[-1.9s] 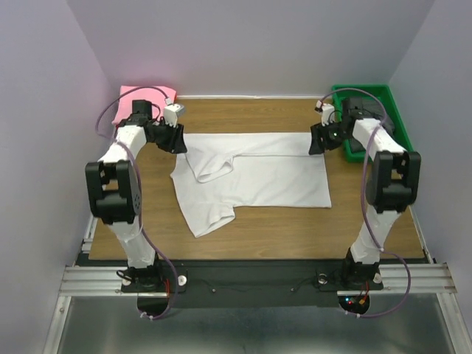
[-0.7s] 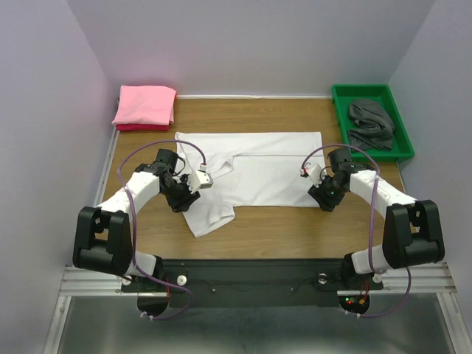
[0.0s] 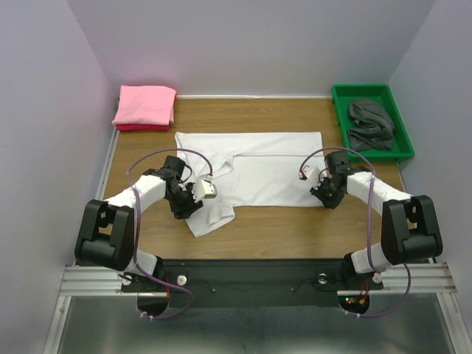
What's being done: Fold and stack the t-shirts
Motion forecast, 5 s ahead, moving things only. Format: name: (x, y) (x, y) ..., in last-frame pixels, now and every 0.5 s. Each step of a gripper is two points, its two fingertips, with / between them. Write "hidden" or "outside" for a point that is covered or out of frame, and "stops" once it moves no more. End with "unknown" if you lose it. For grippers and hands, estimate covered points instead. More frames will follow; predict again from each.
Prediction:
white t-shirt: (247, 176) (245, 176) (248, 174) (248, 167) (248, 163) (247, 161) (247, 161) (247, 161) (247, 172) stops
robot's left gripper: (187, 209)/(189, 218) (185, 213)/(185, 213) (182, 212)/(182, 212) (181, 171)/(181, 171) (185, 158)/(185, 158) (182, 157)/(183, 158) (161, 166)/(168, 171) (173, 180)/(176, 182) (173, 196)/(173, 196) (170, 183)/(175, 187) (187, 187)/(190, 189)
robot's right gripper: (325, 206)/(327, 204) (327, 202)/(327, 202) (332, 198)/(332, 198) (325, 173)/(325, 173) (323, 157)/(323, 157) (318, 155)/(320, 152) (318, 155)/(328, 147) (316, 172)/(323, 169) (321, 177)/(325, 176) (316, 165)/(323, 162) (307, 170)/(311, 168)

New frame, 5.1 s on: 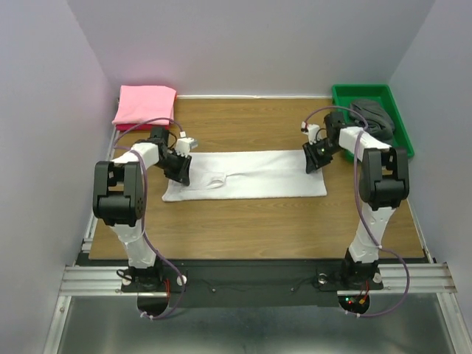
white t-shirt: (246, 175) (243, 177) (244, 180) (240, 170) (238, 168) (238, 168) (238, 168) (238, 168) (239, 166) (239, 161) (237, 153)
robot's left gripper: (187, 183)/(189, 184) (191, 122)/(195, 125) (205, 158)/(209, 159) (219, 134)/(222, 136) (212, 141)/(217, 145) (205, 205)/(205, 219) (215, 216)/(211, 230) (217, 224)/(215, 233) (221, 220)/(221, 220) (217, 208)/(217, 208) (215, 159)/(215, 159)
robot's right gripper: (307, 173)/(311, 171) (288, 202)/(292, 198) (285, 202)/(288, 200) (261, 212)/(265, 209) (263, 192)/(267, 187) (276, 230)/(276, 215) (267, 235)/(265, 223) (264, 234)/(263, 228) (265, 228)/(265, 228) (267, 203)/(267, 203) (264, 165)/(264, 165)

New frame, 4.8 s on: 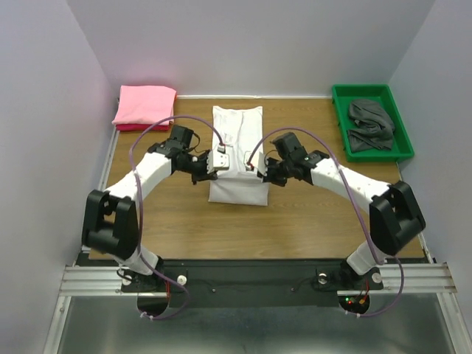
white t-shirt: (238, 156) (236, 148) (235, 143) (235, 143) (235, 143) (235, 146) (239, 161) (242, 180) (242, 197) (244, 202) (245, 206)
robot's left gripper: (217, 178)/(217, 178) (214, 142)/(214, 142) (210, 135)/(213, 145) (205, 160)/(207, 177) (212, 169)/(211, 182) (212, 176)/(212, 176) (214, 153)/(214, 153) (216, 206)/(216, 206) (217, 170)/(217, 170) (224, 170)/(224, 170) (218, 187)/(218, 187)
robot's right gripper: (266, 180)/(266, 180) (261, 148)/(261, 148) (264, 144)/(267, 135) (259, 171)/(260, 162) (255, 184)/(256, 175) (256, 179)/(256, 179) (263, 160)/(263, 160) (276, 204)/(276, 204) (272, 179)/(272, 179) (273, 179)/(273, 179) (268, 186)/(268, 186)

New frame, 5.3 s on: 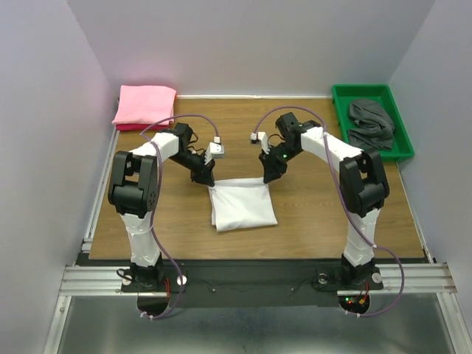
white t-shirt: (242, 204) (235, 200) (235, 200) (232, 177) (235, 174) (233, 174) (232, 173) (232, 173) (233, 173) (235, 173) (237, 171)
robot's left gripper: (215, 184)/(215, 185) (196, 161)/(199, 167) (216, 190)/(218, 191) (212, 159)/(214, 160) (223, 168)/(225, 168) (214, 182)/(216, 181) (226, 188)/(227, 187) (214, 191)/(216, 190) (213, 189)/(213, 189) (207, 184)/(208, 184) (168, 126)/(189, 139)
robot's right gripper: (264, 183)/(265, 180) (268, 164)/(272, 161) (246, 179)/(248, 178) (253, 159)/(256, 159) (242, 160)/(246, 161) (251, 173)/(254, 175) (235, 182)/(238, 183) (244, 190)/(246, 191) (230, 160)/(232, 161) (226, 178)/(229, 180) (227, 165)/(233, 163)

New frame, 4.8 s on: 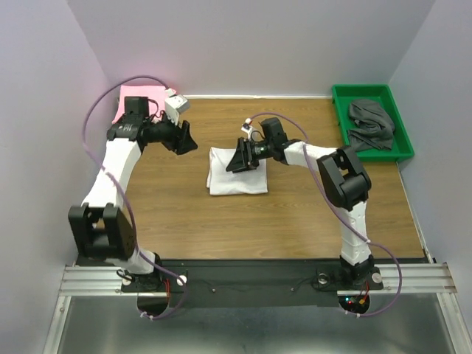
white t-shirt: (237, 171) (237, 171) (237, 171) (237, 171) (237, 171) (239, 169) (241, 167) (241, 167) (240, 168) (241, 168) (233, 158)
robot's left gripper: (188, 138)/(198, 147) (164, 137)/(184, 142) (167, 162)/(185, 159) (168, 168)/(186, 165) (167, 166)/(185, 163) (172, 175)/(188, 170) (180, 177)/(193, 170) (197, 179)/(209, 170) (213, 172)/(222, 161) (221, 167)/(225, 161) (219, 157)/(219, 157)
robot's right gripper: (226, 170)/(232, 171) (212, 191)/(217, 184) (216, 199)/(219, 190) (214, 201)/(218, 191) (213, 201)/(216, 188) (215, 190)/(215, 190) (217, 184)/(217, 184) (214, 180)/(214, 180) (213, 181)/(213, 181) (214, 180)/(214, 180) (221, 174)/(233, 157)

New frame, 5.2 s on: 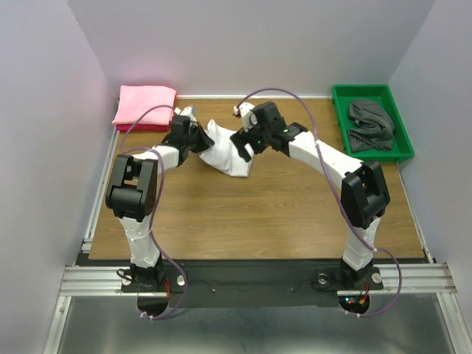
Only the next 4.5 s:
white t-shirt: (227, 150) (197, 113) (184, 95) (177, 89) (167, 88) (154, 86) (151, 93) (147, 96) (144, 98) (143, 99)
robot's left gripper: (212, 142)/(212, 142) (178, 99)/(179, 99) (177, 85)/(177, 85) (170, 78)/(170, 78) (157, 80)/(158, 80) (141, 72)/(142, 72) (142, 90)/(142, 90) (128, 91)/(133, 91) (111, 92)/(128, 94) (115, 75)/(122, 75)
robot's right gripper: (239, 155)/(255, 140) (253, 157)/(270, 143) (253, 161)/(271, 147) (253, 161)/(270, 147) (253, 161)/(270, 148) (252, 164)/(269, 151) (252, 166)/(268, 153) stops

